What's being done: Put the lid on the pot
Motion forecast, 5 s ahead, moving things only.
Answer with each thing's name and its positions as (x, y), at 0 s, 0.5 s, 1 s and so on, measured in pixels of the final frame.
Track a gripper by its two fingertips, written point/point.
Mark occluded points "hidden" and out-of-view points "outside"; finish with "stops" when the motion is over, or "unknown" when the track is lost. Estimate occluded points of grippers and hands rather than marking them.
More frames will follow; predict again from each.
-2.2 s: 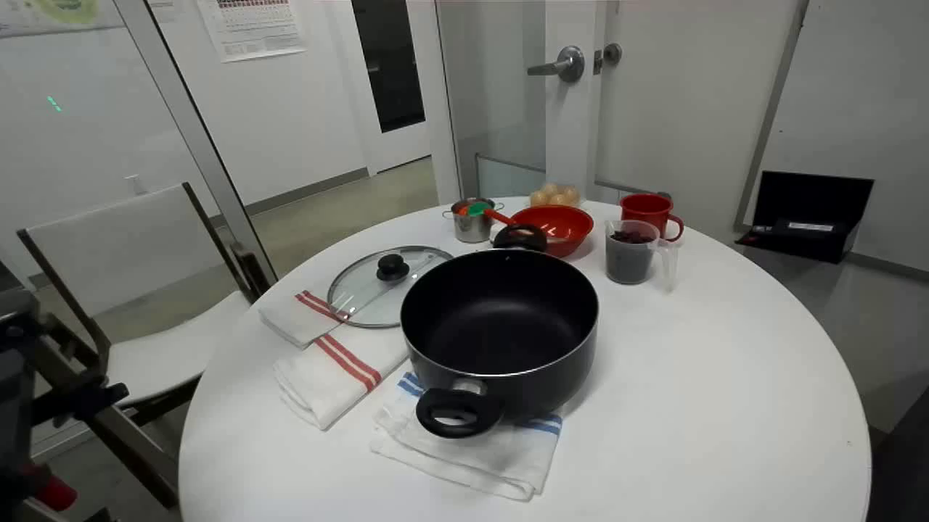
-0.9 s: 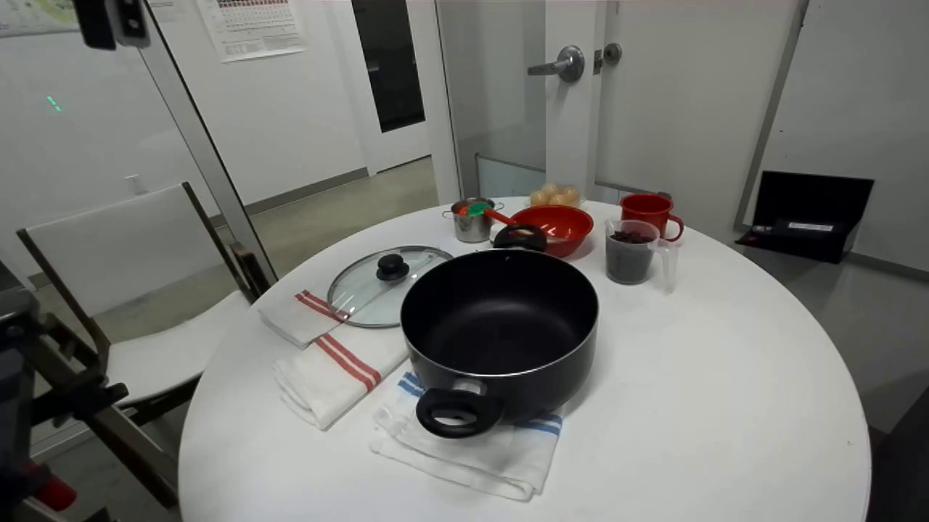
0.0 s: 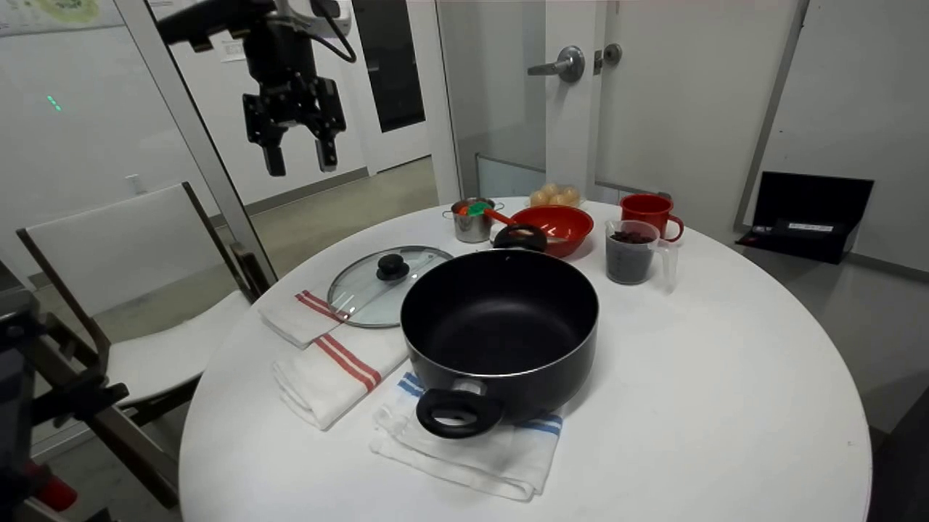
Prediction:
glass lid with black knob: (390, 286) (390, 286) (390, 286) (390, 286) (390, 286) (390, 286) (390, 286) (392, 286) (394, 282) (391, 258) (392, 226)
gripper: (328, 169)/(282, 174) (370, 211)/(326, 214) (387, 236)/(345, 238) (396, 248)/(355, 248) (404, 257)/(363, 257) (411, 260)/(370, 259) (412, 263)/(371, 263) (404, 267)/(382, 267) (405, 265)/(383, 265) (401, 239)/(379, 240) (393, 202)/(370, 204)

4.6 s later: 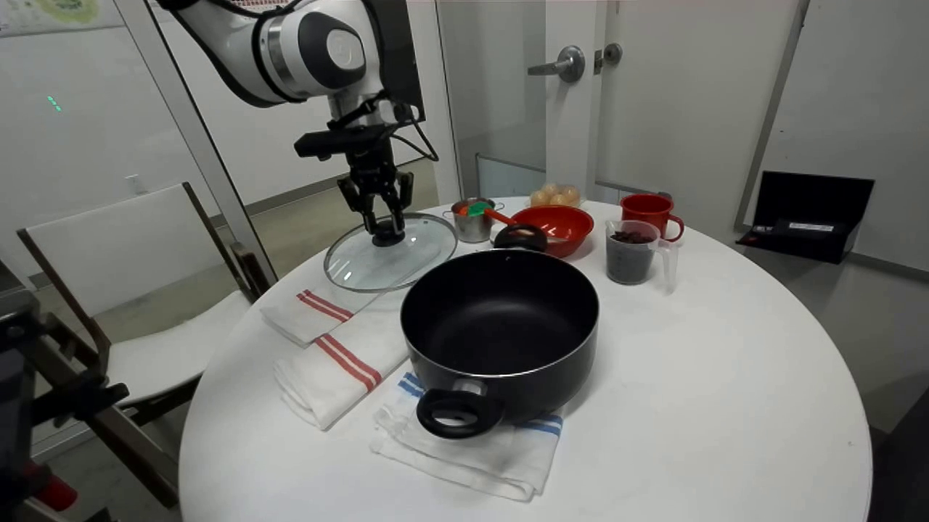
glass lid with black knob: (390, 252) (393, 220) (404, 198) (437, 210) (467, 236) (486, 266) (496, 281) (502, 290) (505, 299) stops
gripper: (399, 233)/(377, 233) (394, 194)/(370, 196) (409, 168)/(385, 171) (443, 179)/(417, 181) (476, 202)/(450, 199) (490, 235)/(463, 230) (502, 251)/(475, 244) (507, 262)/(481, 254) (511, 272)/(485, 263) stops

